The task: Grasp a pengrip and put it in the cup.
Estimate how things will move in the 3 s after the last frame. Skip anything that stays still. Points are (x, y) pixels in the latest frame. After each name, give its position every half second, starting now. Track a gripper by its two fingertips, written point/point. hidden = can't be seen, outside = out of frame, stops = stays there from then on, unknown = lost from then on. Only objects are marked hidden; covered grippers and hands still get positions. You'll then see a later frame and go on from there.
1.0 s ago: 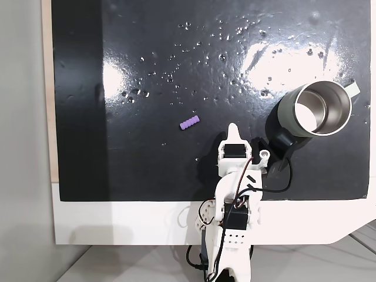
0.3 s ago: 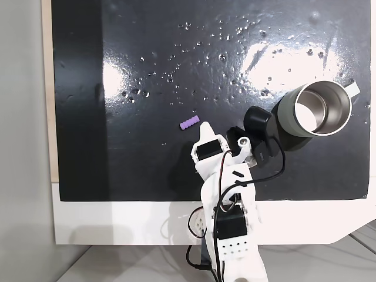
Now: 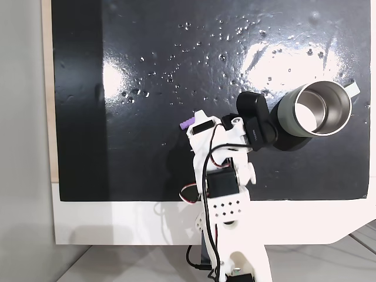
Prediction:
white robot gripper: (199, 111)/(201, 122) (186, 113)/(192, 130) (187, 118)/(192, 129) (192, 118)/(195, 127) (207, 117)/(208, 123) (264, 106)/(262, 114) (321, 96)/(316, 104)

